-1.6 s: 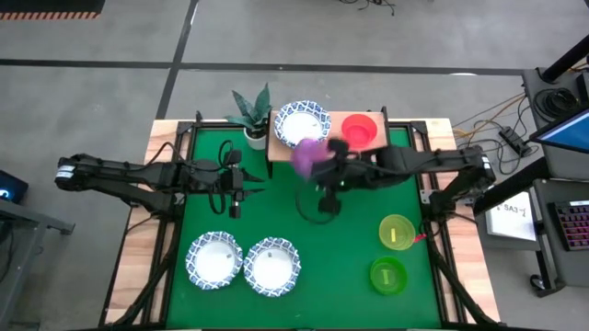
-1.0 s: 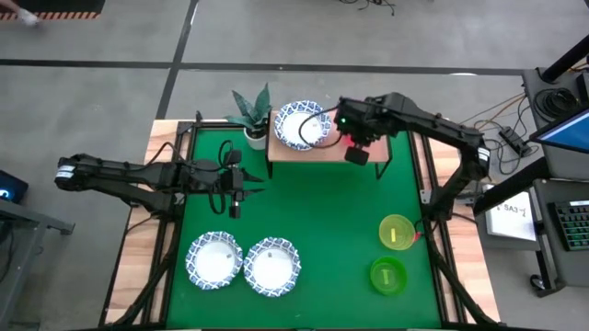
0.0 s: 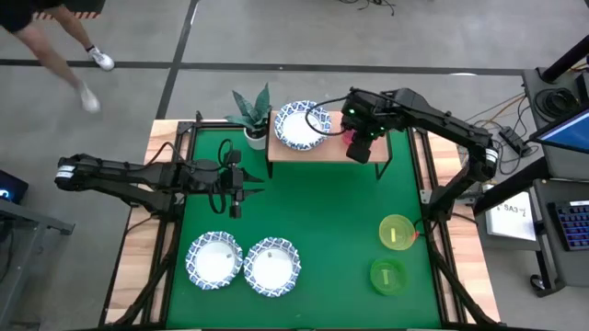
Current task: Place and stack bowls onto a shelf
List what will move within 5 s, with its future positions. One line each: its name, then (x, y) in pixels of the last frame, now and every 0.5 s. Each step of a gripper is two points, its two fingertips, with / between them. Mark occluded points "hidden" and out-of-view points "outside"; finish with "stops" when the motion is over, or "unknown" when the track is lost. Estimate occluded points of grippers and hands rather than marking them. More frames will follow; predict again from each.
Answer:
blue and white patterned bowl: (272, 267) (272, 267) (272, 267) (272, 267) (272, 267) (272, 267) (272, 267) (278, 261) (294, 243) (307, 220) (303, 173)
robot's left gripper: (265, 182)/(265, 188) (266, 193)/(266, 199) (270, 226)/(270, 231) (271, 234)/(271, 242) (274, 235)/(275, 244) (274, 233)/(275, 241) (272, 233)/(273, 241) (274, 240)/(274, 244) (279, 240)/(279, 240) (301, 183)/(301, 184) (281, 102)/(281, 102)
robot's right gripper: (355, 139)/(357, 134) (345, 170)/(345, 166) (339, 199)/(339, 195) (348, 201)/(348, 197) (365, 198)/(365, 194) stops

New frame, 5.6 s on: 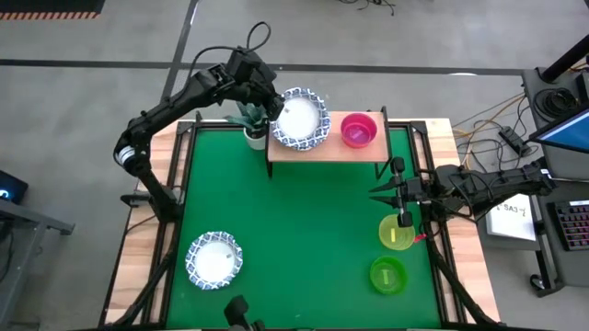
translucent yellow bowl: (397, 232) (397, 232) (397, 232) (397, 232) (397, 232) (397, 232) (397, 232) (397, 232) (397, 232) (371, 228) (350, 194)
robot's left gripper: (283, 99)/(284, 100) (284, 96)/(287, 100) (291, 151)/(292, 158) (277, 229)/(274, 237) (256, 202)/(255, 211) (245, 188)/(245, 197) (252, 193)/(251, 202) stops
robot's right gripper: (369, 197)/(369, 193) (369, 197)/(369, 193) (368, 198)/(368, 194) (358, 198)/(358, 194) (346, 195)/(346, 192) (345, 215)/(346, 213) (362, 227)/(364, 225) (379, 232)/(386, 227) (374, 234)/(379, 231) (370, 236)/(370, 236) (337, 215)/(337, 214)

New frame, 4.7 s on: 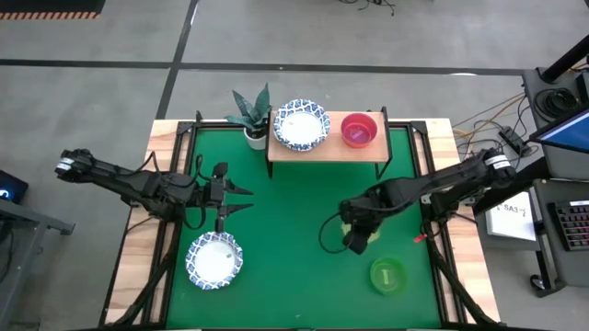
translucent yellow bowl: (361, 226) (343, 173) (362, 126) stops
robot's left gripper: (254, 194)/(254, 203) (254, 194)/(254, 203) (254, 194)/(254, 203) (254, 194)/(254, 203) (254, 194)/(254, 203) (254, 194)/(254, 203) (258, 199)/(258, 207) (250, 244)/(253, 248) (238, 274)/(244, 278) (232, 271)/(241, 278) (230, 270)/(238, 277)
robot's right gripper: (355, 237)/(356, 237) (342, 190)/(342, 190) (361, 148)/(361, 148) (361, 138)/(361, 138) (359, 135)/(360, 134) (360, 139)/(362, 133) (348, 164)/(349, 159) (339, 192)/(339, 187) (337, 195)/(337, 190) (338, 202)/(338, 197) (339, 204)/(338, 199)

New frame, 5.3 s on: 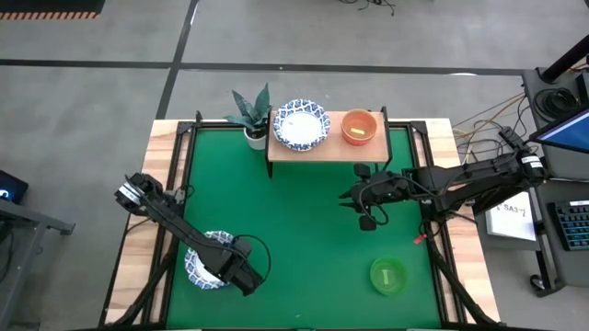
blue and white patterned bowl: (214, 260) (214, 260) (231, 261) (260, 223) (289, 186) (293, 164) (298, 142) (301, 125) stops
robot's left gripper: (231, 271)/(236, 275) (234, 273)/(234, 273) (241, 280)/(241, 280) (258, 271)/(258, 271) (281, 210)/(281, 210) (288, 159)/(288, 159) (294, 147)/(294, 147) (297, 136)/(296, 141) (303, 129)/(303, 140) (314, 132)/(314, 132) (308, 140)/(308, 140)

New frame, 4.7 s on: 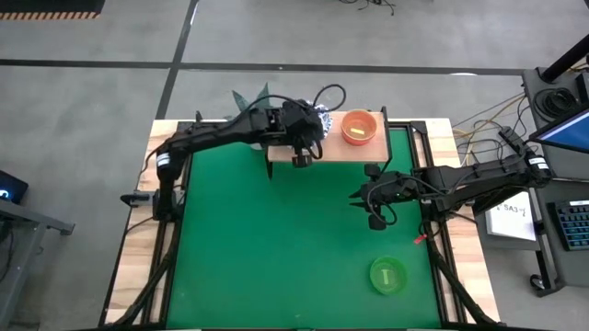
translucent green bowl: (388, 275) (388, 275) (388, 275) (388, 275) (388, 275) (388, 275) (388, 275) (388, 275) (388, 273) (382, 263) (380, 261)
robot's left gripper: (312, 135)/(312, 135) (308, 142)/(308, 142) (305, 185)/(305, 185) (282, 218)/(282, 218) (272, 214)/(272, 214) (272, 213)/(272, 213) stops
robot's right gripper: (349, 204)/(349, 199) (349, 204)/(349, 199) (348, 205)/(348, 201) (345, 207)/(345, 203) (349, 220)/(349, 215) (356, 239)/(356, 234) (369, 258)/(368, 253) (380, 266)/(379, 261) (377, 265)/(377, 264) (366, 256)/(366, 256) (351, 246)/(351, 246)

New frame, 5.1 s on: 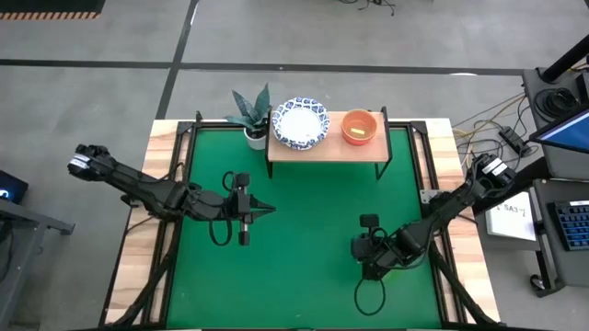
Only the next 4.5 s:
translucent green bowl: (379, 261) (380, 264) (380, 264) (380, 263) (377, 266) (375, 267) (374, 267) (374, 267) (368, 262) (362, 257)
robot's right gripper: (352, 245)/(352, 245) (364, 246)/(364, 246) (370, 250)/(370, 245) (373, 257)/(372, 244) (374, 251)/(374, 245) (362, 236)/(362, 236) (355, 231)/(355, 231) (370, 249)/(370, 241) (369, 254)/(369, 246) (353, 228)/(353, 228)

